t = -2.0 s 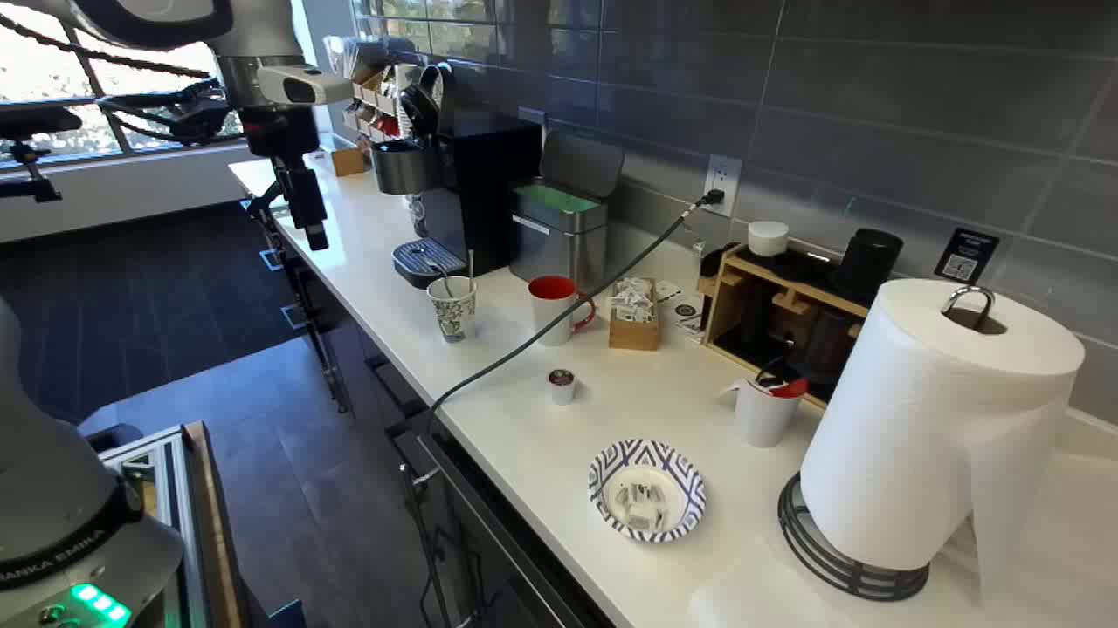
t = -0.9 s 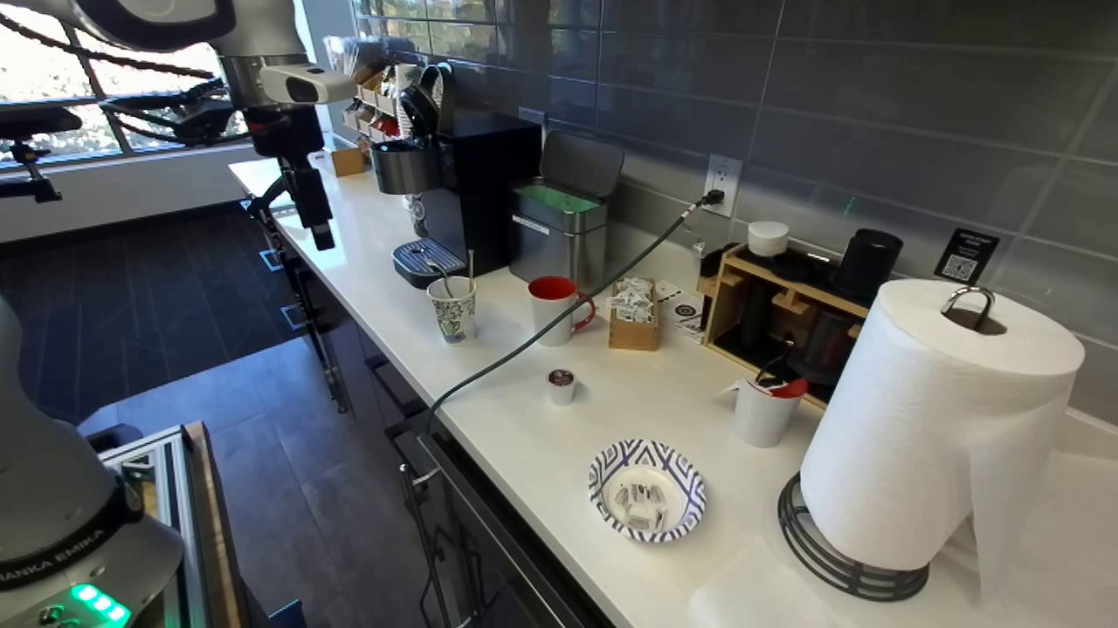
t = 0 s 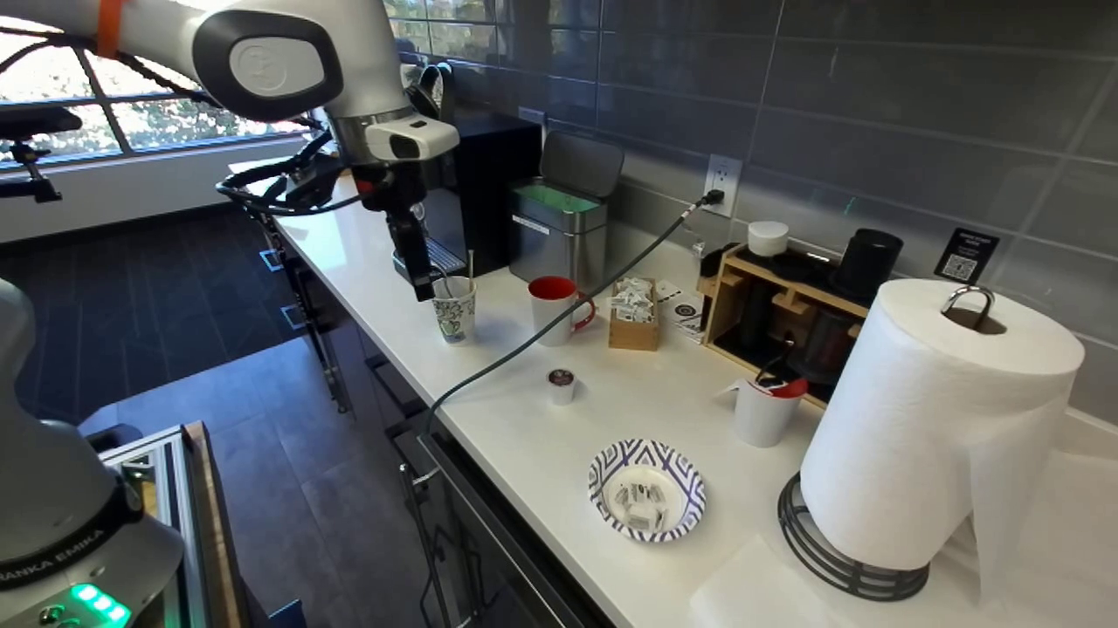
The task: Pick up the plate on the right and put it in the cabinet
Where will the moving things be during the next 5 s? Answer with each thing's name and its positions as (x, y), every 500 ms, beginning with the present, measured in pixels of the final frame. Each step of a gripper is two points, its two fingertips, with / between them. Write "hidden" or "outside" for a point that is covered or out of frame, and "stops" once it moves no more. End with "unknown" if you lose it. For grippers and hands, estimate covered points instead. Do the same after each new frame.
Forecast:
gripper: (428, 299)/(416, 273) (440, 294)/(426, 271) (514, 325)/(485, 317) (570, 419)/(531, 414) (589, 432)/(549, 427) (617, 477)/(560, 472) (596, 500)/(537, 503) (614, 478)/(552, 489) (632, 474)/(569, 489) (622, 476)/(560, 492) (613, 476)/(571, 488)

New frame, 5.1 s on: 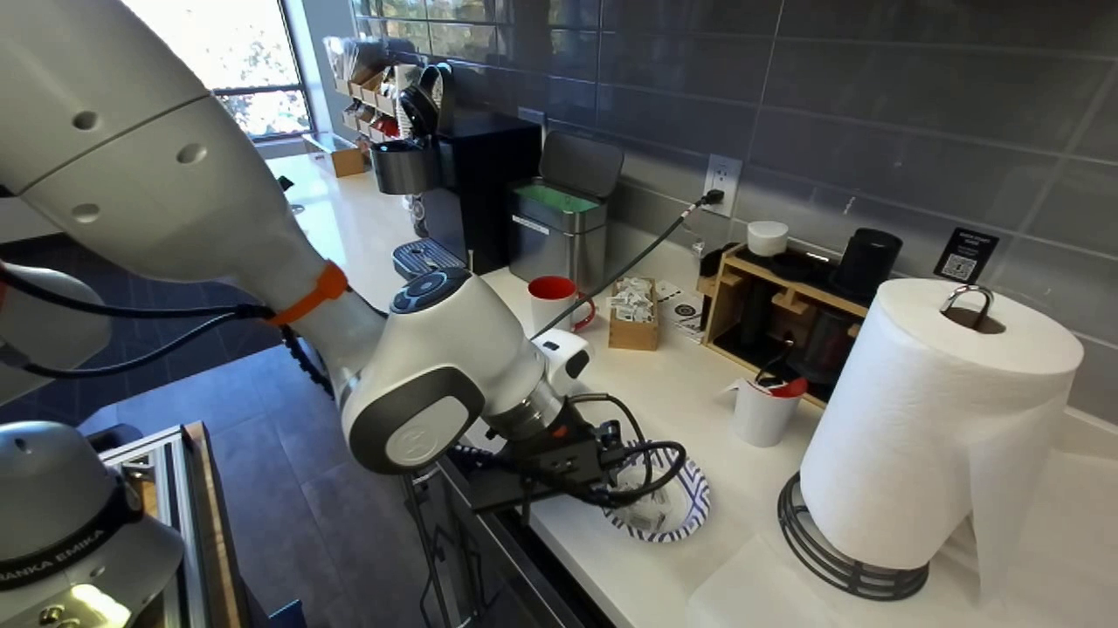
blue and white patterned paper plate: (652, 490) (661, 493) (651, 474) (648, 446) (645, 403) (642, 334) (635, 286) (614, 239) (573, 174) (535, 119) (513, 70)
gripper: (613, 479)/(580, 488) (609, 488)/(606, 489) (608, 470)/(606, 471) (588, 457)/(587, 458) (587, 413)/(586, 414) (587, 335)/(586, 336) (581, 309)/(579, 310) (565, 263)/(564, 265) (532, 195)/(531, 196) (499, 144)/(499, 146) (498, 93)/(498, 95)

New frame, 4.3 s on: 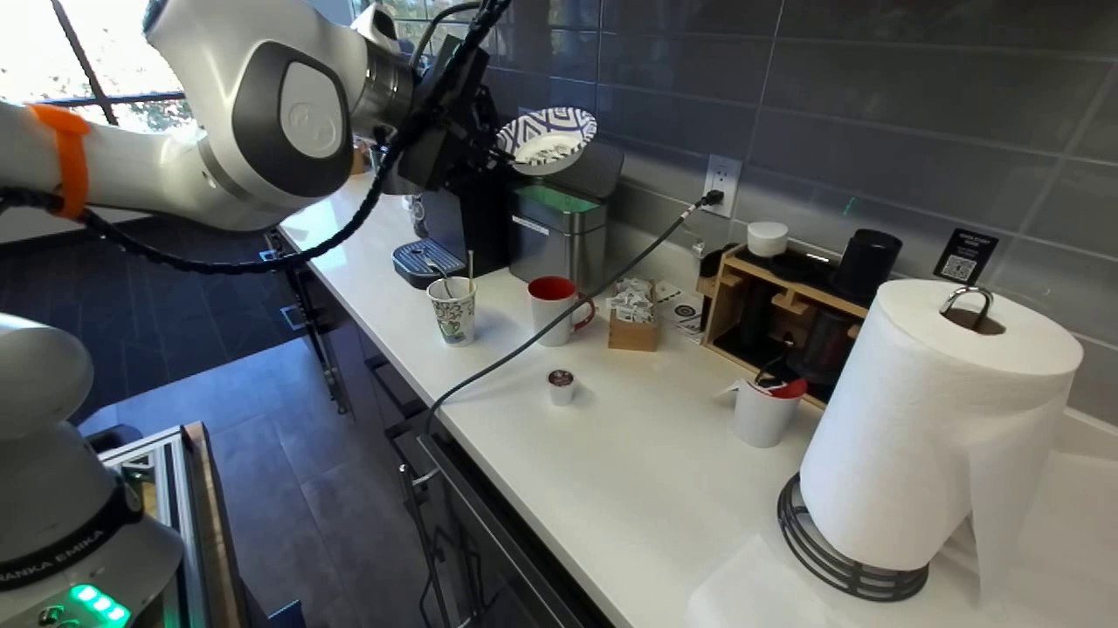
blue and white patterned paper plate: (545, 141) (523, 93) (502, 44) (477, 3) hidden hidden hidden hidden hidden hidden hidden
gripper: (510, 165)/(509, 167) (497, 115)/(497, 117) (497, 70)/(497, 72) (462, 21)/(462, 23) outside outside outside outside outside outside outside

